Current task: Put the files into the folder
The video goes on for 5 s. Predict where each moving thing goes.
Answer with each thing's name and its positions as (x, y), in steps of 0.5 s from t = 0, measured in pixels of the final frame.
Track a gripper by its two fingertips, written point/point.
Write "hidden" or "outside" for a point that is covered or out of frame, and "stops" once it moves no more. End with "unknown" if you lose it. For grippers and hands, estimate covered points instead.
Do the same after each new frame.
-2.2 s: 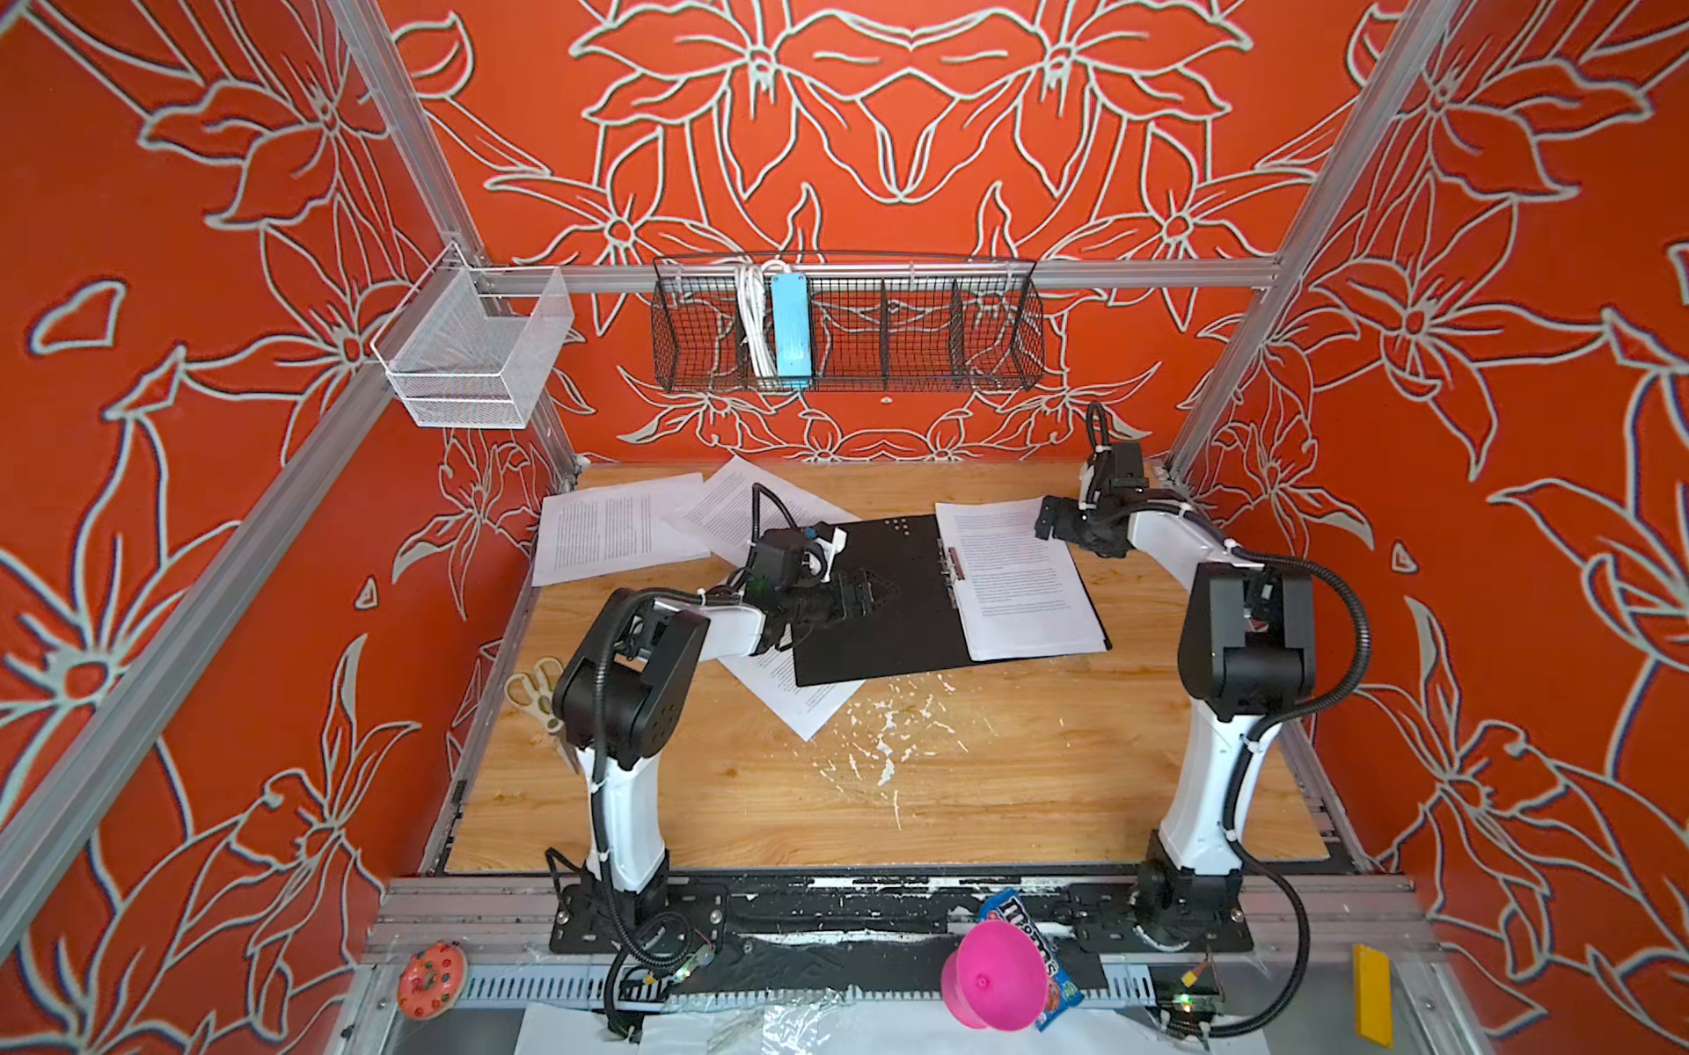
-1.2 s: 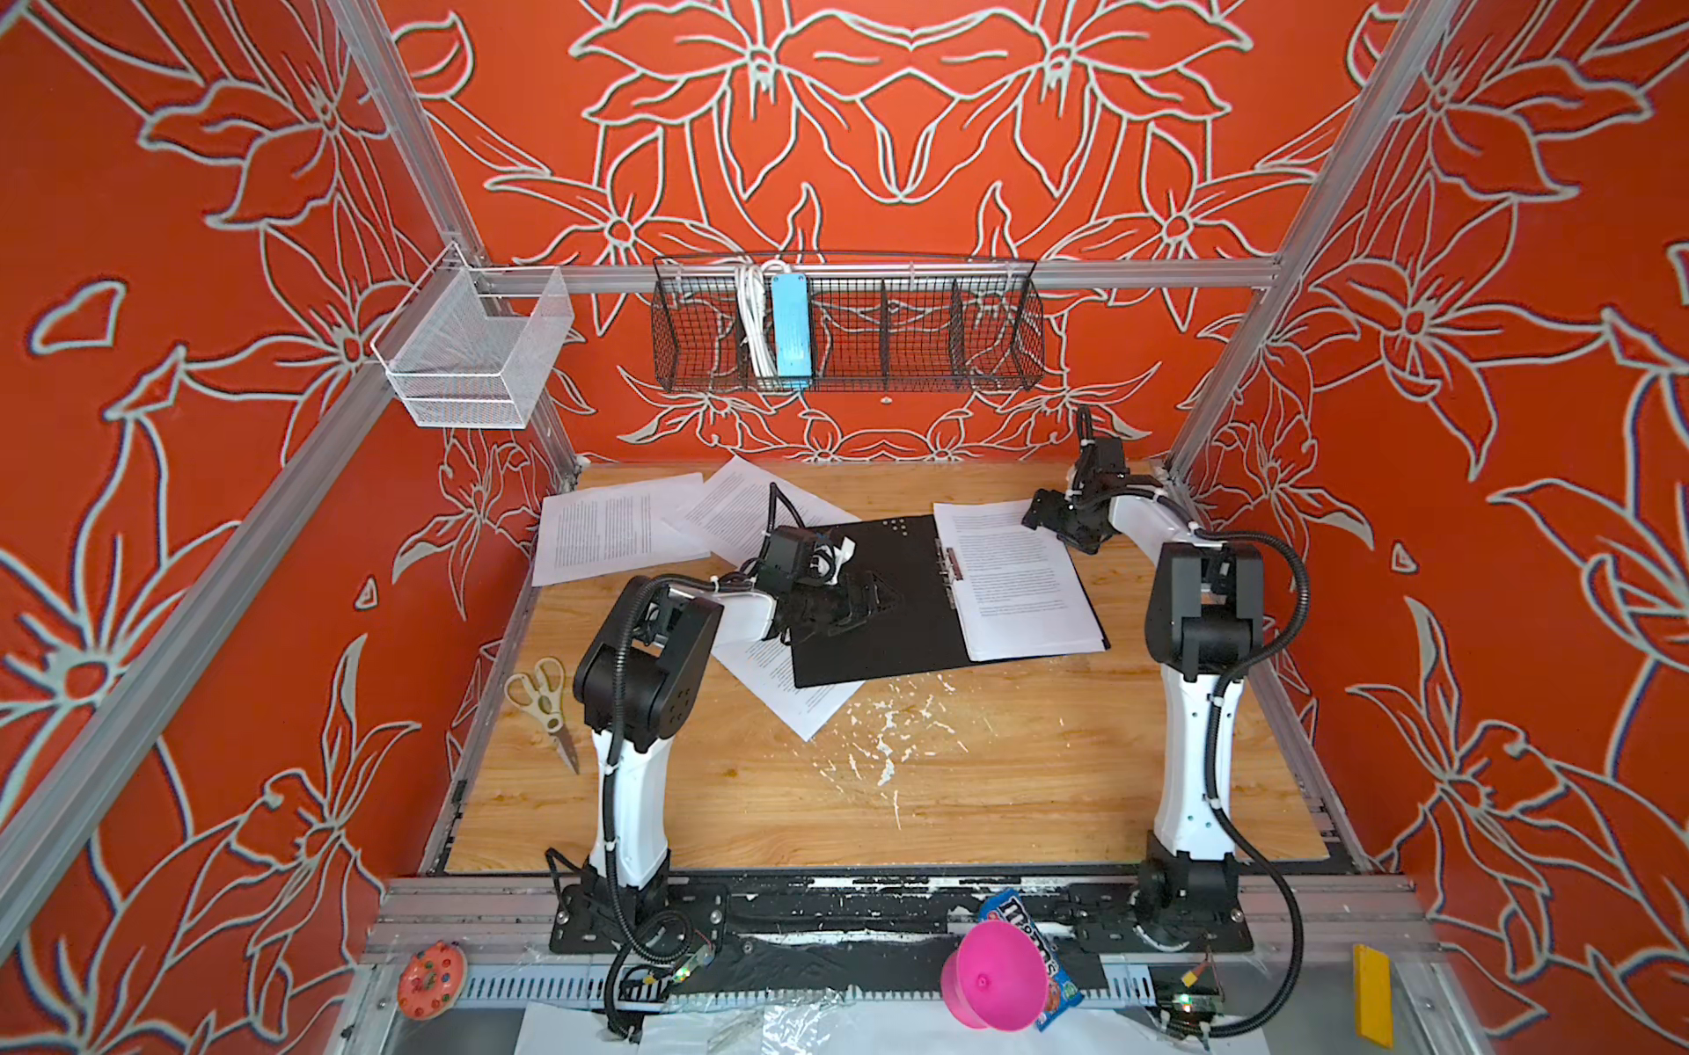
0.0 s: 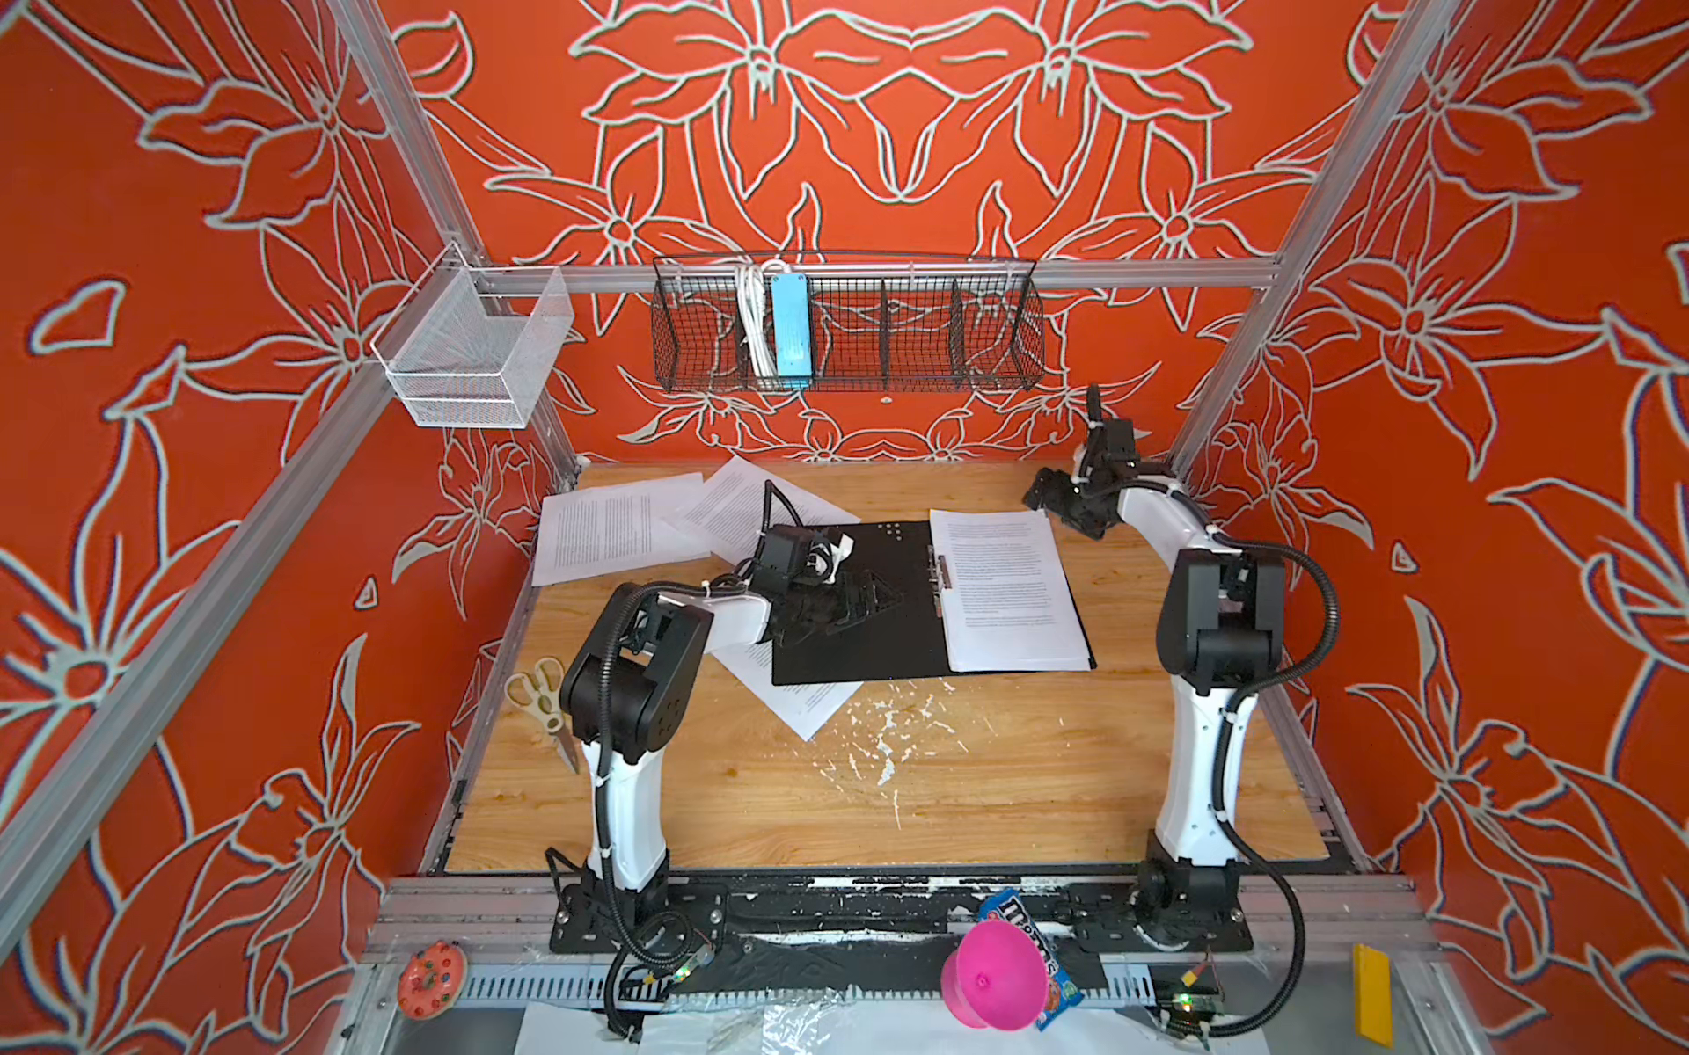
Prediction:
robot's left gripper: (868, 613)/(903, 601) (869, 614)/(904, 602) (869, 613)/(904, 602) (869, 613)/(904, 602) (869, 613)/(904, 602) (869, 613)/(904, 602) (875, 617)/(910, 606) (907, 646)/(947, 642) stops
robot's right gripper: (1023, 499)/(1065, 520) (977, 485)/(1018, 502) (984, 488)/(1025, 506) (1005, 485)/(1046, 505) (1001, 489)/(1038, 507) (1002, 495)/(1042, 513) (1028, 495)/(1075, 518) (1047, 611)/(1099, 637) (1045, 627)/(1095, 653) stops

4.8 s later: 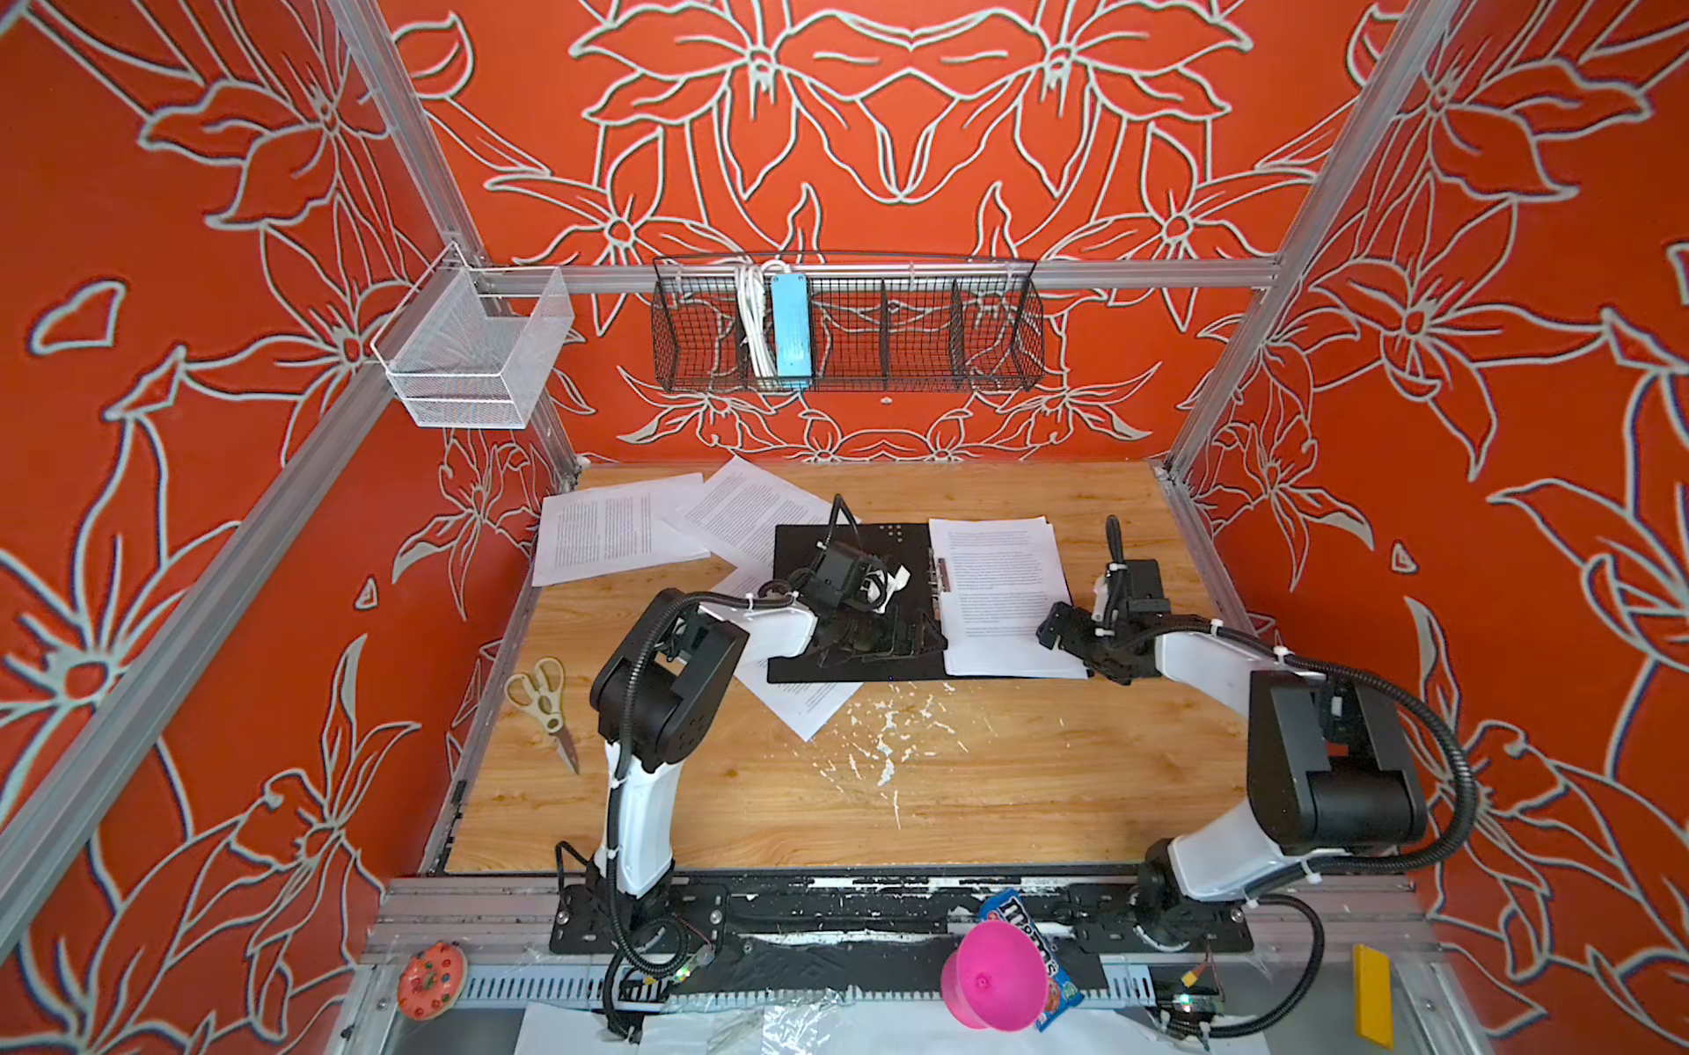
robot's left gripper: (905, 648)/(946, 646) (907, 647)/(947, 645) (909, 647)/(949, 645) (908, 647)/(950, 645) (818, 645)/(869, 639) (713, 703)/(753, 664) (726, 677)/(762, 636) (747, 653)/(773, 614) (755, 660)/(776, 622) (730, 620)/(746, 583) (722, 592)/(736, 555)
robot's right gripper: (1038, 631)/(1088, 656) (1037, 633)/(1086, 656) (1036, 635)/(1086, 656) (1035, 626)/(1084, 649) (1000, 605)/(1043, 625) (877, 659)/(907, 654) (869, 670)/(899, 664) (859, 671)/(886, 666) (853, 674)/(877, 670) stops

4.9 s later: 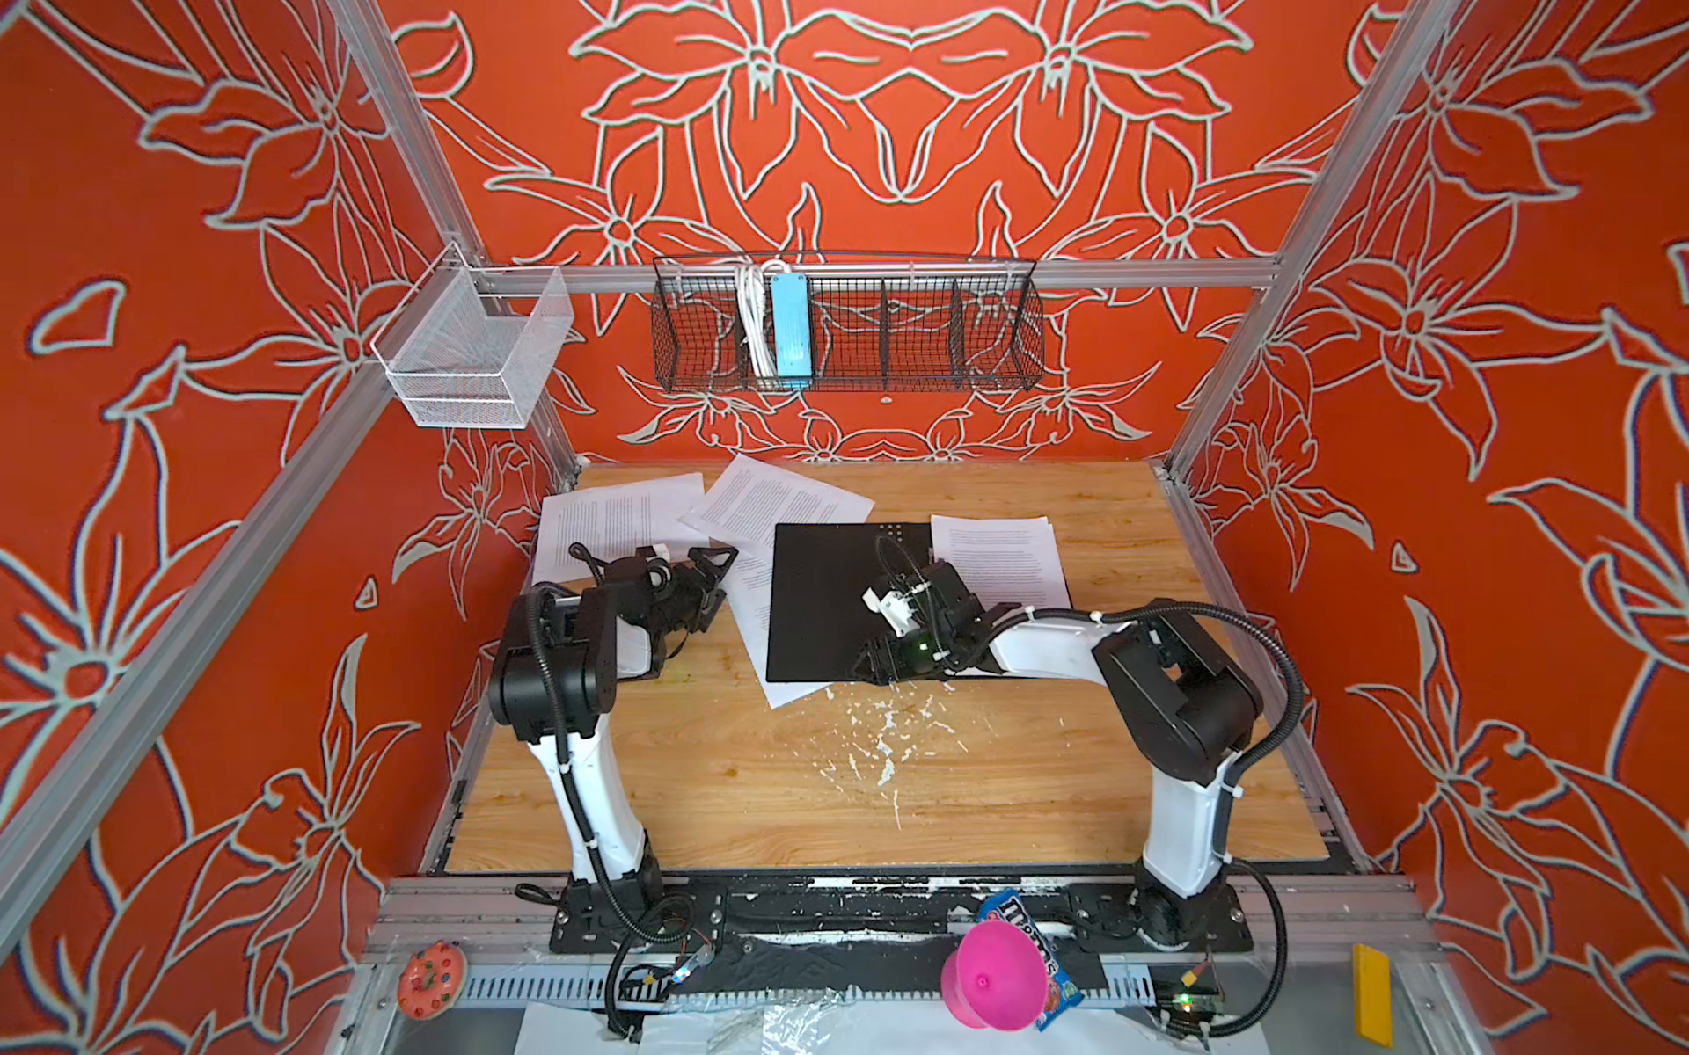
printed white paper sheet: (789, 612) (789, 612) (789, 612) (789, 612) (789, 612) (789, 612) (781, 618) (732, 620) (798, 600) (925, 601) (912, 639)
robot's left gripper: (723, 592)/(737, 555) (702, 581)/(725, 539) (706, 563)/(734, 525) (732, 579)/(758, 543) (745, 597)/(767, 563) (749, 606)/(751, 602) (740, 600)/(740, 600) (709, 596)/(709, 596) (781, 564)/(781, 564) (959, 586)/(959, 586) (923, 602)/(923, 603)
robot's right gripper: (847, 675)/(870, 672) (845, 675)/(868, 673) (843, 677)/(865, 675) (842, 677)/(864, 675) (841, 677)/(863, 677) (841, 678)/(862, 677) (842, 682)/(864, 680) (853, 672)/(880, 666) (898, 623)/(931, 617) (1017, 575)/(1067, 581) (1030, 592)/(1086, 598)

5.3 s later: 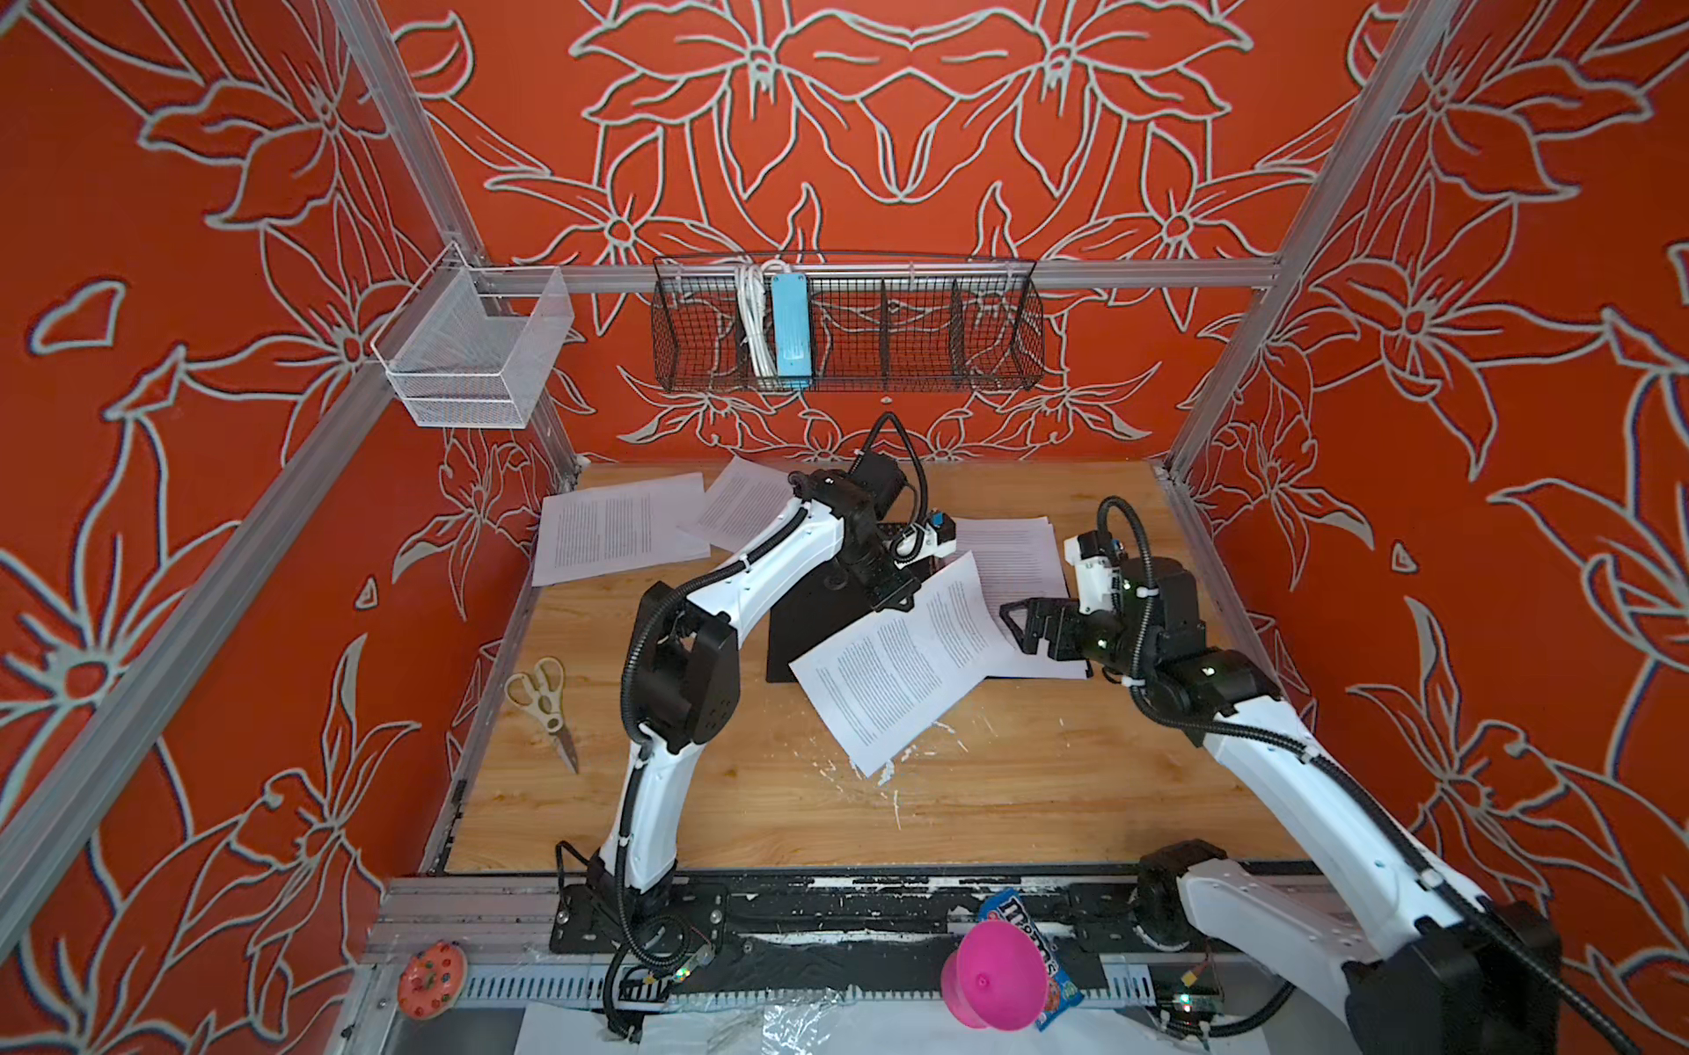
printed white paper sheet: (905, 662) (898, 672) (903, 662) (909, 659) (911, 659) (907, 643) (908, 582) (960, 530) (985, 561) (1011, 592) (1013, 597)
robot's left gripper: (911, 606)/(911, 606) (906, 610)/(906, 610) (910, 603)/(910, 603) (918, 604)/(918, 605) (918, 604)/(918, 604) (922, 591)/(922, 603) (875, 500)/(920, 551) (774, 587)/(835, 619) (755, 676)/(811, 710) stops
robot's right gripper: (1001, 610)/(1052, 610) (963, 593)/(1003, 555) (969, 601)/(985, 570) (971, 595)/(981, 570) (970, 603)/(976, 587) (970, 594)/(970, 594) (973, 534)/(973, 534) (1091, 515)/(1091, 515) (1092, 594)/(1092, 594) (1088, 626)/(1088, 626) (1078, 614)/(1078, 614)

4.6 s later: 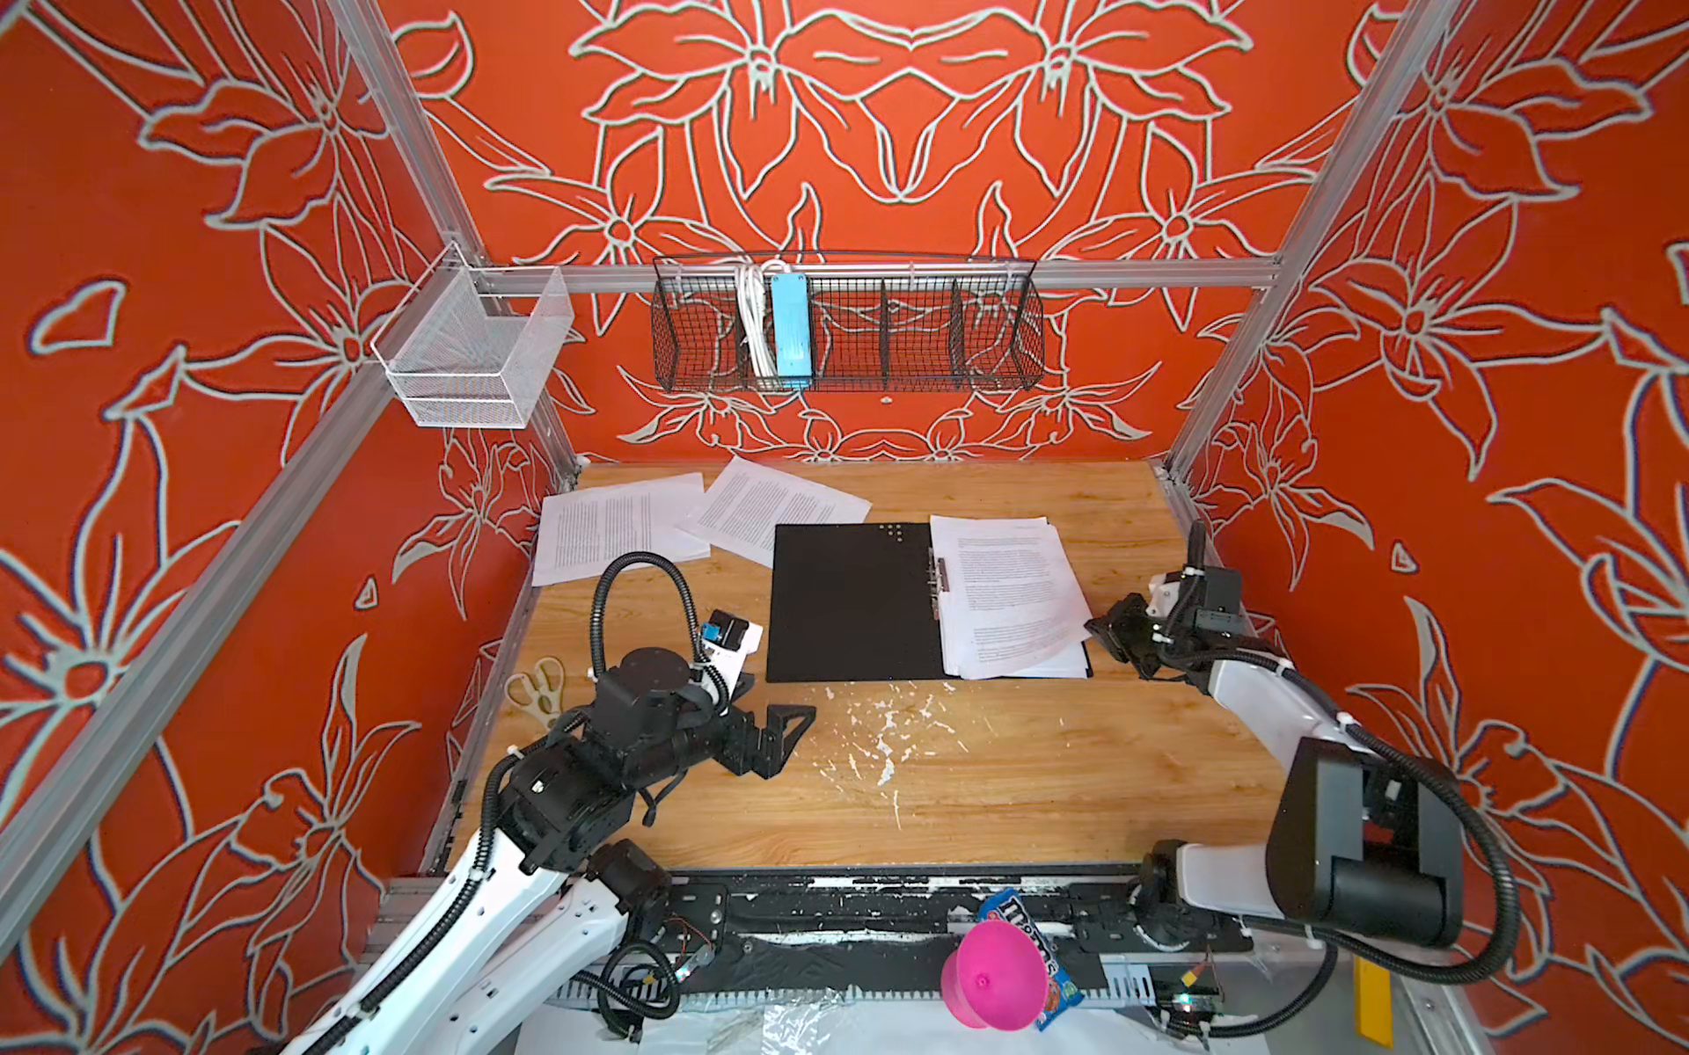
robot's left gripper: (758, 679)/(813, 713) (760, 681)/(815, 713) (762, 682)/(817, 714) (763, 682)/(817, 715) (763, 682)/(818, 715) (753, 676)/(812, 696) (739, 626)/(783, 594) (738, 567)/(762, 539) (738, 547)/(755, 519) (755, 522)/(764, 495) (760, 513)/(760, 512)
robot's right gripper: (1087, 623)/(1087, 623) (1075, 613)/(1075, 613) (1072, 612)/(1072, 612) (1066, 617)/(1066, 617) (1054, 607)/(1073, 630) (1030, 575)/(1076, 599) (911, 626)/(955, 626) (889, 641)/(933, 636) (889, 649)/(932, 645) (885, 641)/(926, 639) (881, 638)/(924, 637)

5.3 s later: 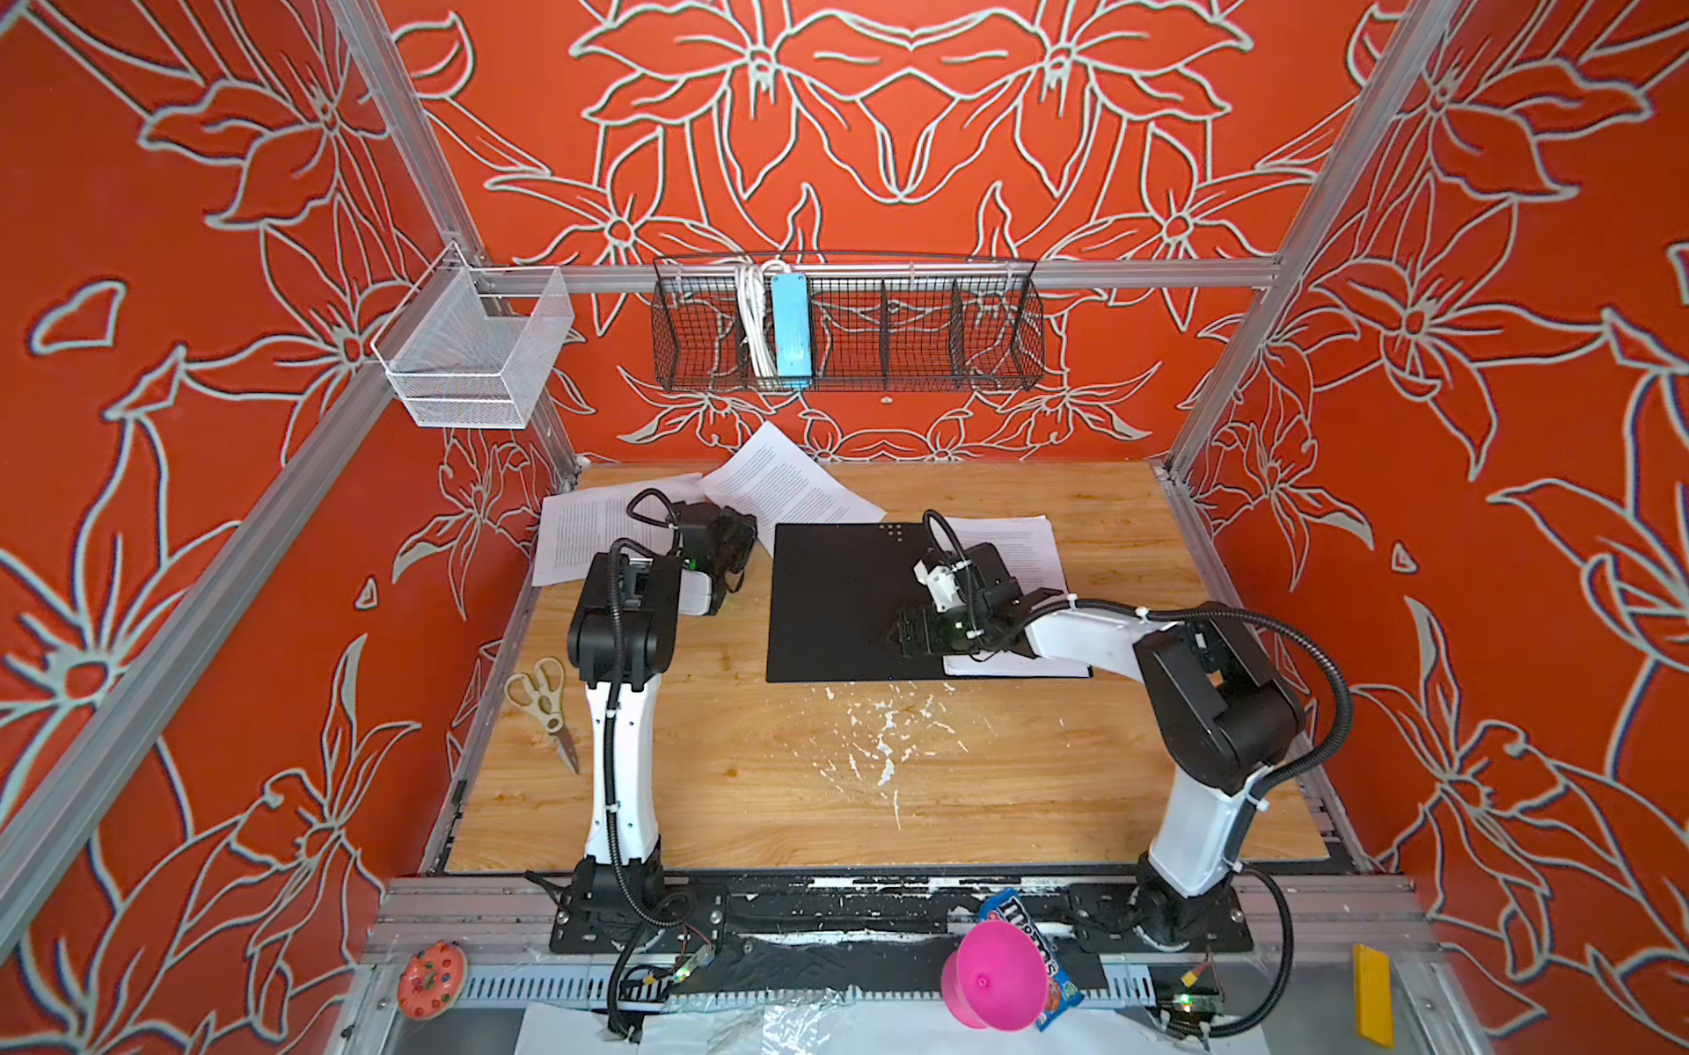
printed white paper sheet: (789, 496) (728, 509) (770, 536) (904, 592) (999, 596) (940, 591) (929, 603) (926, 608) (926, 610) (931, 610) (1003, 578)
robot's left gripper: (751, 516)/(751, 516) (701, 480)/(701, 480) (704, 502)/(704, 502) (932, 568)/(932, 568) (969, 573)/(969, 573) (888, 567)/(888, 567) (881, 578)/(881, 578) (875, 588)/(875, 588) (875, 596)/(875, 596) (880, 593)/(880, 593) (853, 560)/(893, 558)
robot's right gripper: (882, 641)/(925, 640) (896, 638)/(941, 637) (898, 602)/(937, 596) (1023, 580)/(1065, 595) (1071, 595)/(1111, 623) (1032, 607)/(1074, 629) (974, 587)/(1011, 604) (959, 602)/(992, 617) (955, 594)/(969, 602) (960, 603)/(960, 603) (1040, 565)/(1040, 565)

